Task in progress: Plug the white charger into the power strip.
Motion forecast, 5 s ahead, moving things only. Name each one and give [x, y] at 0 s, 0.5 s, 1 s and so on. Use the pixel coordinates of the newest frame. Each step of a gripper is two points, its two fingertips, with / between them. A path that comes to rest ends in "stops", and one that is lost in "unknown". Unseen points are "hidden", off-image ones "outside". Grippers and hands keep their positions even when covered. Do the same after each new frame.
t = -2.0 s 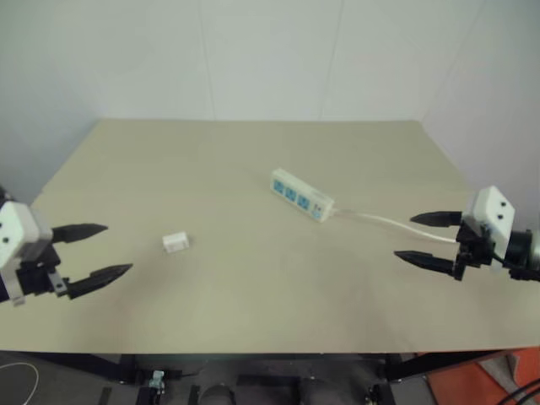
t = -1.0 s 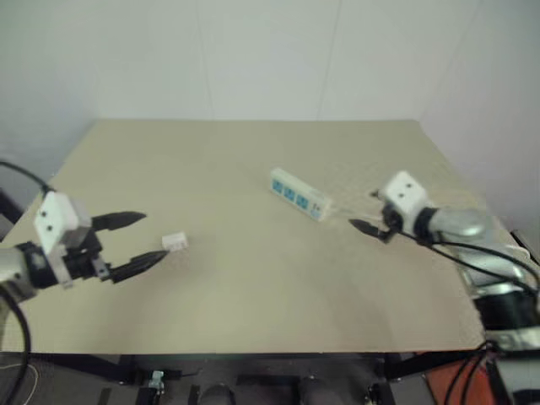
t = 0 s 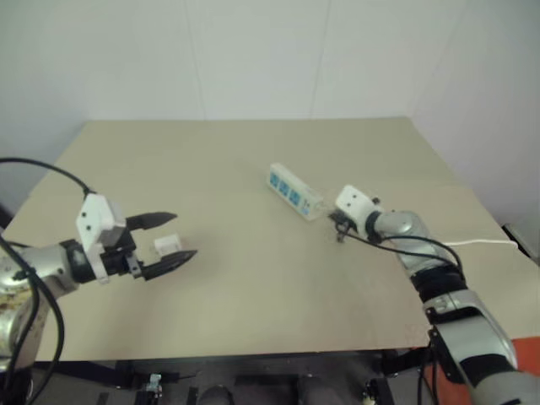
white power strip with blue sockets: [296, 192] [282, 208] [272, 232] [264, 251] [264, 251] [264, 251] [264, 251] [259, 253] [254, 256] [257, 256] [260, 272]
left gripper: [178, 215]/[198, 251] [179, 216]/[199, 251] [181, 217]/[201, 252] [183, 217]/[203, 252] [186, 218]/[205, 253] [186, 219]/[204, 256] [185, 219]/[203, 255] [185, 218]/[203, 255] [184, 217]/[202, 254] [181, 214]/[200, 251] [174, 167]/[189, 200]
right gripper: [333, 210]/[327, 216] [324, 222]/[318, 233] [327, 240]/[320, 260] [321, 246]/[313, 273] [295, 244]/[281, 269] [294, 243]/[280, 268] [293, 245]/[279, 270] [287, 246]/[272, 273] [280, 247]/[267, 275] [283, 246]/[273, 273] [285, 255]/[281, 286]

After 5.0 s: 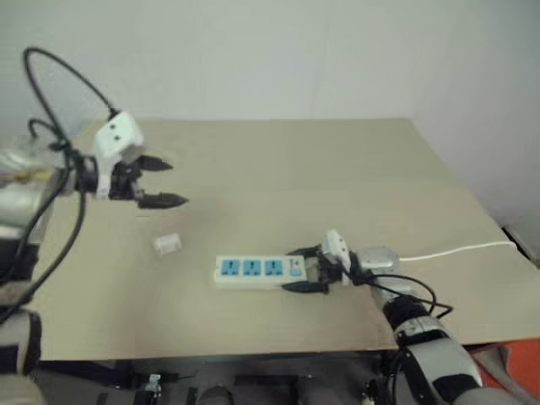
white charger: [166, 246] [166, 246] [166, 246] [166, 246] [166, 246] [192, 212] [219, 178] [245, 164] [258, 204] [271, 244] [273, 260]
left gripper: [174, 167]/[189, 200] [149, 209]/[174, 235] [157, 225]/[178, 246] [158, 235]/[177, 252] [165, 243]/[177, 258] [191, 204]/[203, 219] [217, 165]/[229, 179] [244, 147]/[254, 162] [260, 188]/[267, 204] [275, 229]/[279, 246] [279, 245]/[282, 262]

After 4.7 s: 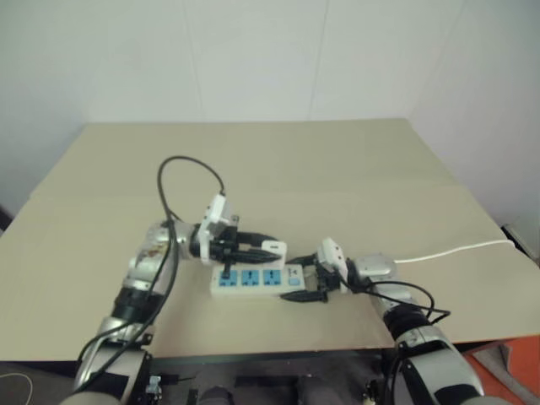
white charger: [273, 255] [273, 263] [274, 267] [275, 269] [275, 272] [274, 275] [273, 276] [273, 276] [274, 276] stops
left gripper: [279, 240]/[282, 257] [278, 248]/[282, 265] [278, 253]/[282, 270] [279, 255]/[283, 271] [280, 258]/[284, 274] [278, 262]/[282, 277] [276, 264]/[280, 279] [266, 246]/[271, 273] [238, 229]/[239, 266] [216, 228]/[215, 267] [200, 233]/[200, 271]
right gripper: [284, 263]/[279, 296] [284, 263]/[279, 296] [284, 263]/[279, 296] [284, 263]/[279, 296] [284, 263]/[279, 296] [284, 263]/[279, 296] [283, 263]/[279, 296] [283, 263]/[279, 296] [284, 263]/[280, 297] [302, 257]/[298, 290] [337, 246]/[332, 278]

